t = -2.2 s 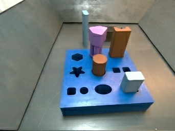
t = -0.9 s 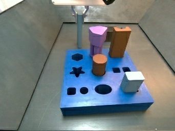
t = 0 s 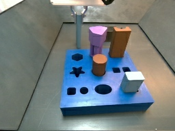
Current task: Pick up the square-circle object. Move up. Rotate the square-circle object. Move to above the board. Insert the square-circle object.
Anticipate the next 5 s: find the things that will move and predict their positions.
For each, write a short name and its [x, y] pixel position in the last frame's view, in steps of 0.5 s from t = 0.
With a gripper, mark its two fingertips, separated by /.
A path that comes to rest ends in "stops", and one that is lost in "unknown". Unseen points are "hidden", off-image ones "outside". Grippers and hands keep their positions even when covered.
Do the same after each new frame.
gray-blue square-circle peg: [79, 31] [78, 24] [77, 16] [76, 9] [76, 5] [76, 14] [76, 22] [77, 25] stops
gripper: [84, 23]/[75, 23] [83, 16]/[75, 16] [82, 1]/[73, 1] outside outside [81, 4]/[72, 4] [81, 17]/[73, 17] [87, 15]/[69, 15] [86, 1]/[67, 1] [86, 3]/[68, 1] [84, 4]/[70, 1]

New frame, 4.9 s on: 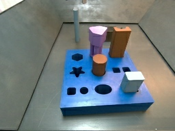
gray-blue square-circle peg: [77, 25] [77, 25] [77, 25] [77, 25] [77, 25] [76, 23] [74, 18] [72, 11] [70, 3] [71, 0] [79, 0]
gripper: [84, 4]/[69, 1] [82, 4]/[72, 0] [79, 5]/outside [76, 5]/outside [76, 14]/[77, 8] [77, 20]/[77, 17] [74, 9]/[74, 7] outside outside outside outside

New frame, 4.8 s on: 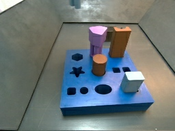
gray-blue square-circle peg: [75, 0] [85, 0] [84, 0] [83, 0] [79, 11] [75, 36] [71, 58] [73, 63] [73, 64] [74, 65] [78, 64]
gripper: outside outside outside outside outside [85, 30]/[64, 31] [82, 54]/[63, 56] [83, 58]/[65, 60] [86, 60]/[67, 62] [85, 61]/[66, 62] [90, 60]/[71, 60]

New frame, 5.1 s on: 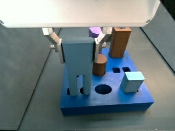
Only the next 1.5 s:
gray-blue square-circle peg: [79, 64] [76, 64] [76, 66] [75, 71]
gripper: [90, 60]/[71, 60] [87, 60]/[69, 60] [86, 61]/[68, 62] [85, 73]/[69, 73]

